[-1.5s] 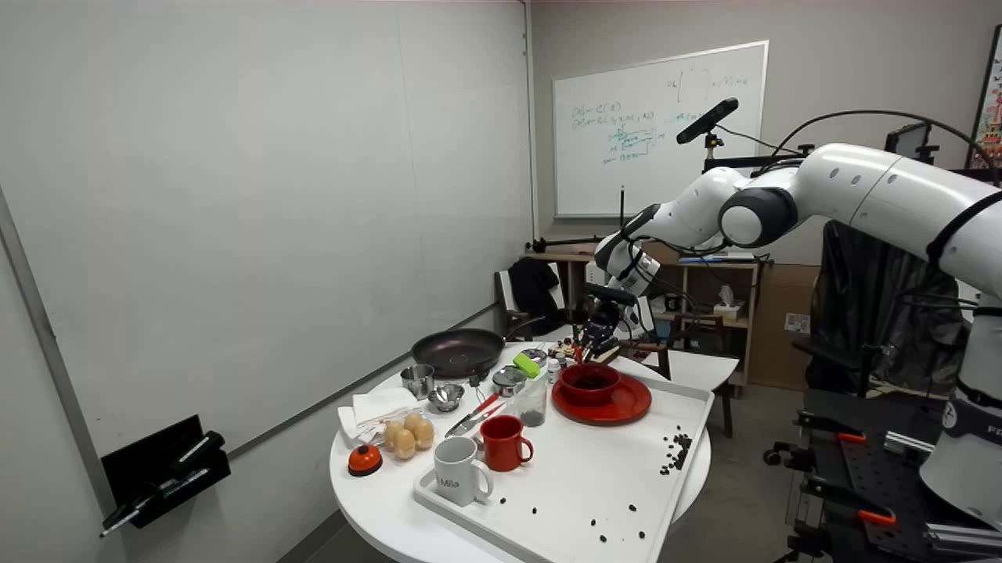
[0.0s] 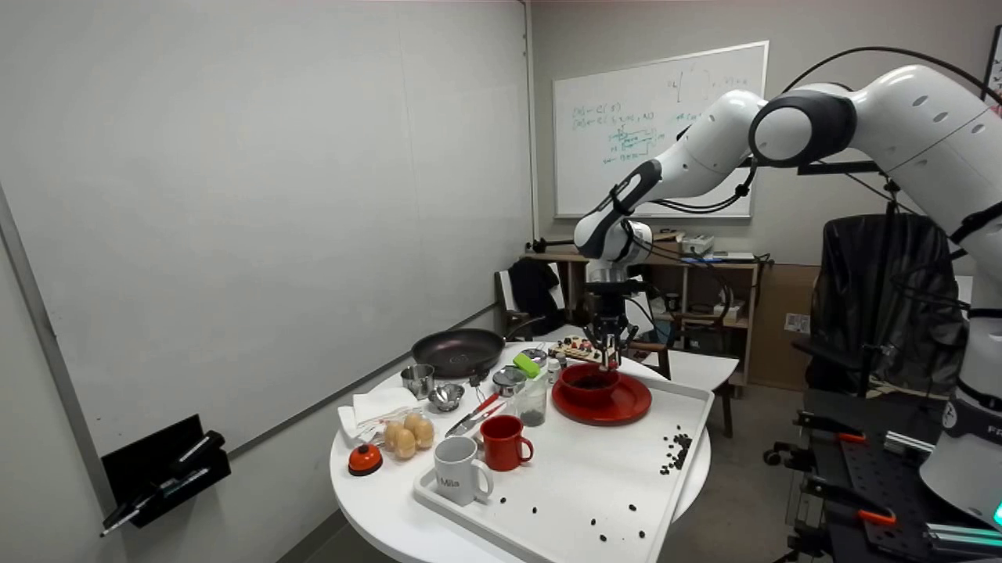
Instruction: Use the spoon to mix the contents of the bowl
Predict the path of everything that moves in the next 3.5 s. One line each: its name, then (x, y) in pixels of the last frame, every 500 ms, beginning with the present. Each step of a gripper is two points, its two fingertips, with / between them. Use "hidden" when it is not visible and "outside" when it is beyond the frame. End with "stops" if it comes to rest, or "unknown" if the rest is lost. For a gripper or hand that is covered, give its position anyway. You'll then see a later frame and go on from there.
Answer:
red-handled metal spoon: (606, 368) (624, 367) (619, 374) (594, 392) (579, 403) (573, 418) (571, 434) (567, 448)
gripper: (617, 369)/(609, 369) (642, 364)/(635, 366) (640, 371)/(634, 374) (612, 398)/(605, 402) (583, 411)/(575, 413) (586, 427)/(578, 428) (580, 440)/(572, 441) (575, 452)/(566, 453)

